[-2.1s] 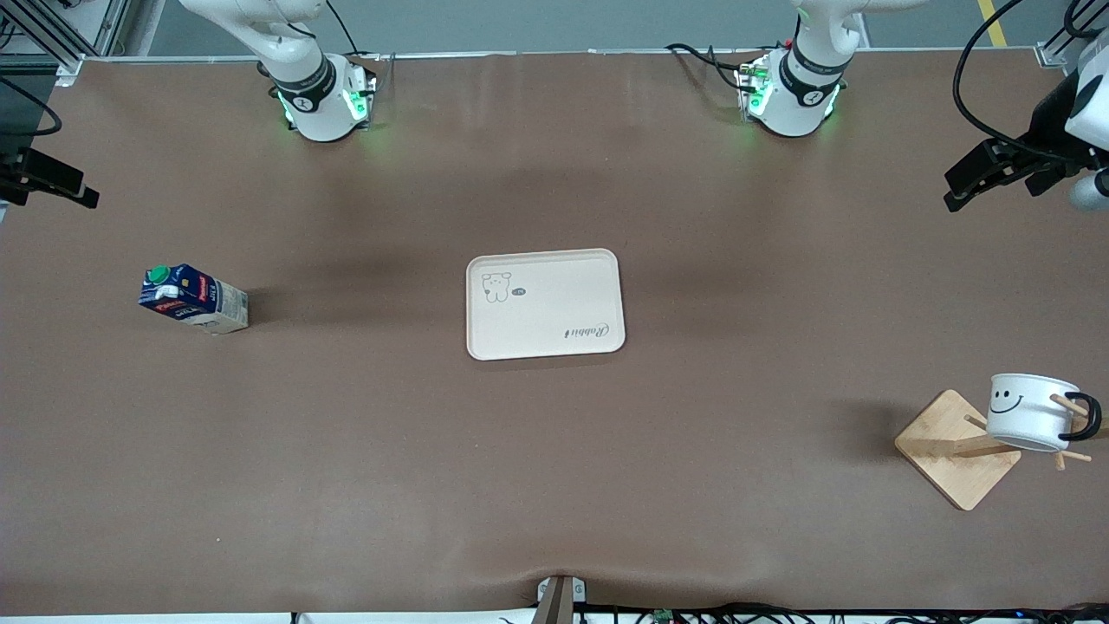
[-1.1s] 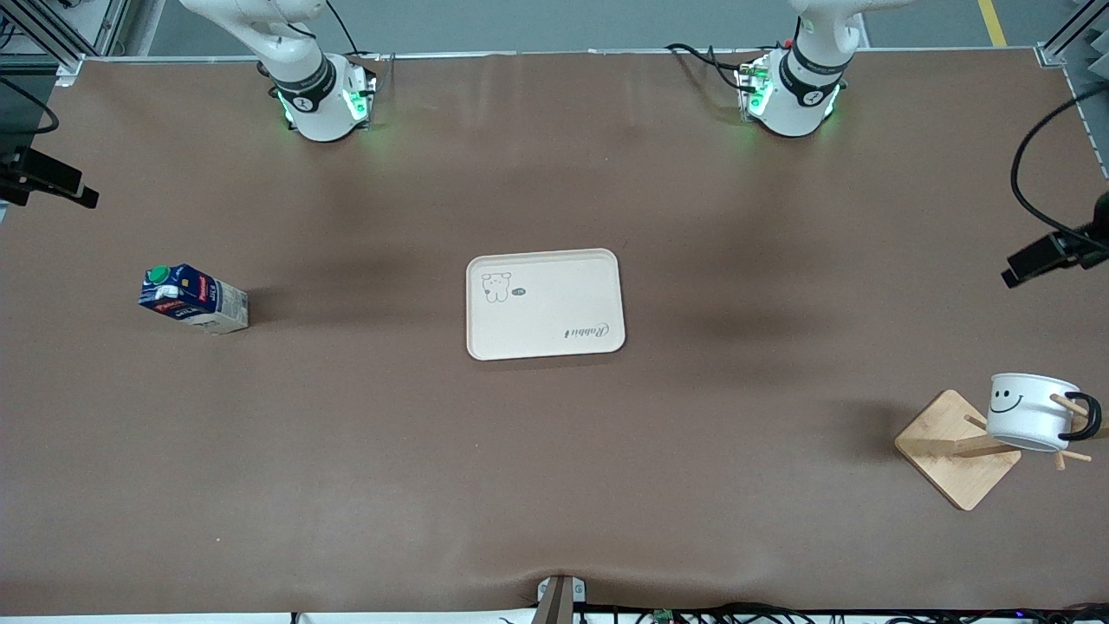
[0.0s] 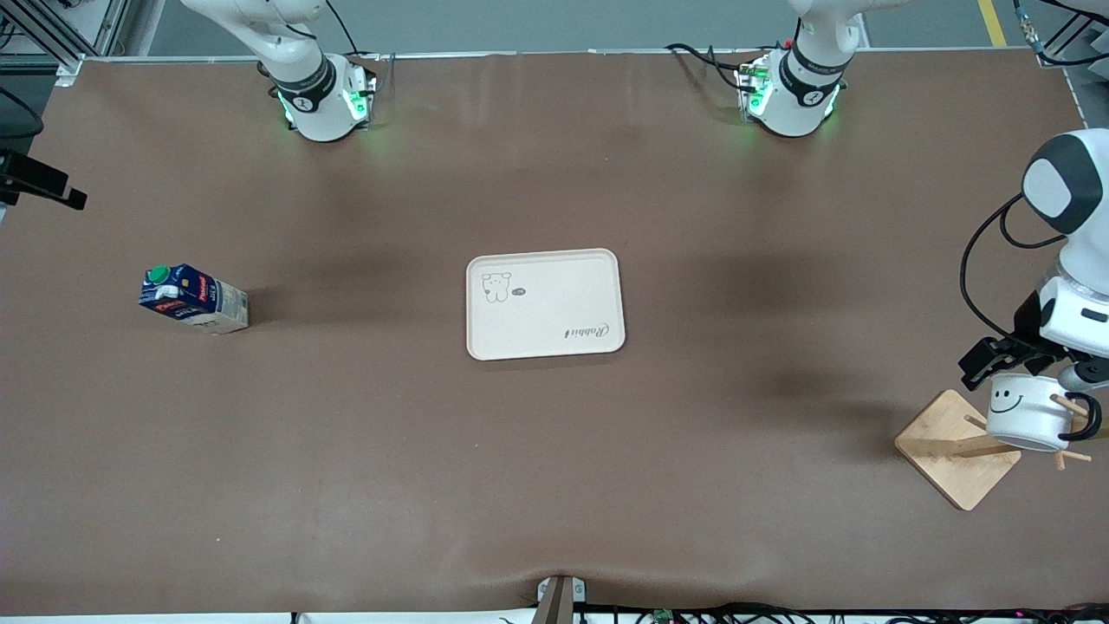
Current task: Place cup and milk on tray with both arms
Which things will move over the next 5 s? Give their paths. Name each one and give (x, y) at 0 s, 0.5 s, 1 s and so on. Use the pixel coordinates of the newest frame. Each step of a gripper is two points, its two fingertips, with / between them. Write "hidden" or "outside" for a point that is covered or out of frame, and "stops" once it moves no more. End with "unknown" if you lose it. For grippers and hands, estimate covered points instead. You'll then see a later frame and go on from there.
white smiley mug: (1036, 413) (1036, 413) (1035, 413) (1035, 414) (1012, 411) (985, 407) (960, 404) (956, 390) (952, 380) (949, 381) (932, 378)
robot's left gripper: (972, 386)/(1030, 372) (972, 382)/(1029, 368) (981, 379)/(1040, 365) (971, 399)/(1024, 388) (985, 400)/(999, 399) (966, 397)/(973, 397) (919, 377)/(926, 377) (908, 356)/(914, 356) (912, 353)/(918, 353) (910, 354)/(917, 353) (901, 352)/(908, 352)
robot's right gripper: (19, 198)/(82, 203) (27, 202)/(89, 205) (21, 210)/(84, 212) (26, 213)/(88, 215) (26, 213)/(89, 215) (26, 213)/(89, 215) (27, 214)/(89, 216) (28, 214)/(90, 217) (27, 214)/(90, 217) (37, 223)/(98, 225) (49, 251)/(108, 254)

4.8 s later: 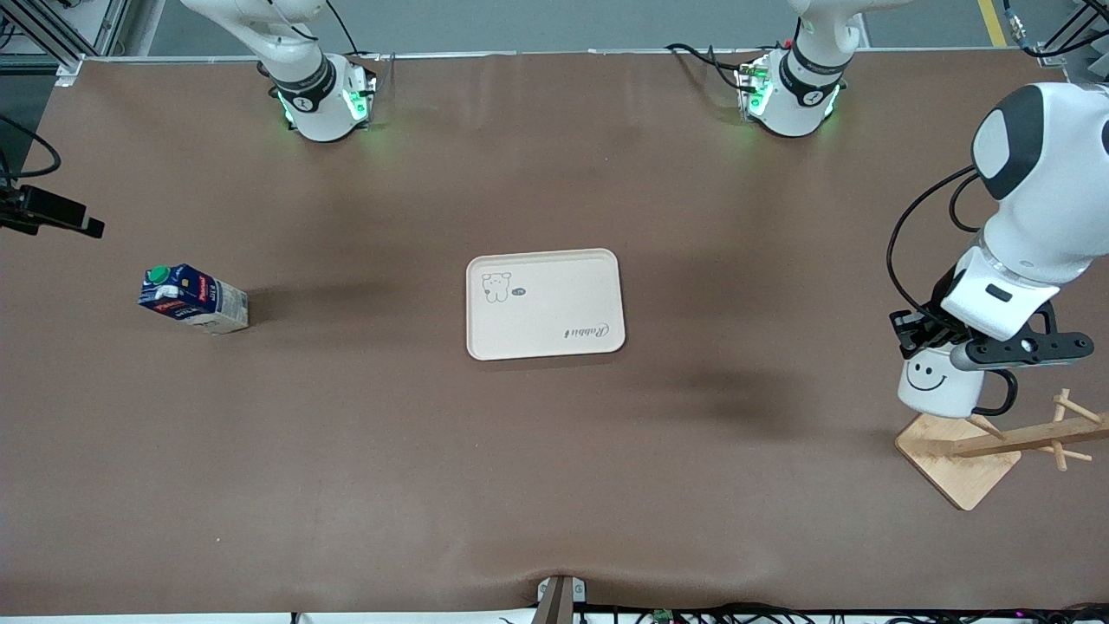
white smiley mug: (946, 381) (904, 372) (787, 328) hidden hidden hidden hidden hidden (593, 272) stops
blue milk carton: (194, 298) (194, 298) (194, 298) (194, 298) (194, 298) (195, 298) (201, 298) (213, 297) (226, 297) (297, 295) (383, 290)
robot's left gripper: (906, 353)/(913, 353) (868, 344)/(875, 343) (755, 299)/(761, 299) (643, 265)/(648, 263) (582, 260)/(586, 258) (563, 268)/(567, 266) (545, 282)/(572, 270) (656, 315)/(706, 294) (789, 306)/(850, 285) (921, 242)/(992, 220) (987, 191)/(1067, 172)
robot's right gripper: (40, 229)/(100, 232) (92, 281)/(145, 285) (96, 270)/(148, 277) (110, 275)/(158, 281) (129, 278)/(174, 283) (139, 275)/(183, 280) (154, 276)/(183, 279) (152, 270)/(181, 269) (169, 276)/(201, 273) (261, 269)/(294, 268) (361, 259)/(394, 262)

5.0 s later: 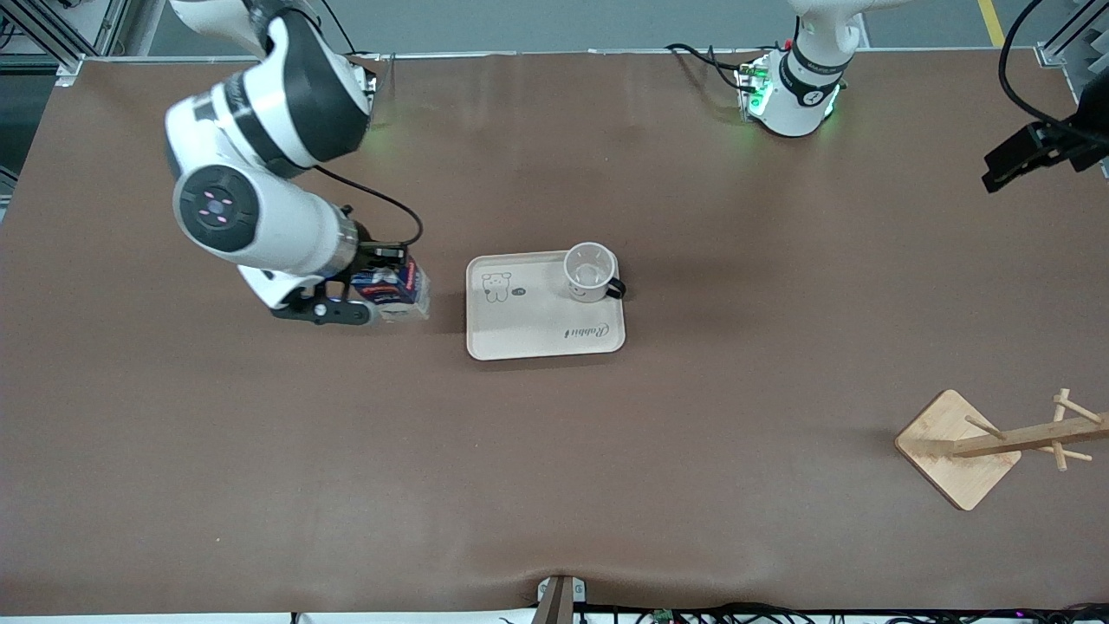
blue milk carton: (390, 289) (447, 289) (470, 291) (481, 294) stops
robot's left gripper: (989, 185)/(1069, 165) (965, 162)/(1042, 146) (970, 175)/(1043, 158) (960, 186)/(1031, 171) (953, 187)/(1025, 172) (970, 191)/(1044, 174) (978, 211)/(1053, 193) (966, 219)/(1039, 201) (973, 213)/(1048, 195) (980, 212)/(1055, 193) (985, 212)/(1062, 195)
robot's right gripper: (368, 259)/(401, 261) (424, 265)/(455, 265) (448, 272)/(478, 272) (455, 277)/(485, 278) (469, 280)/(499, 280) (476, 278)/(507, 278) (453, 279)/(506, 280) (340, 286)/(399, 296) (178, 267)/(240, 281) (65, 189)/(131, 206) (48, 187)/(117, 194)

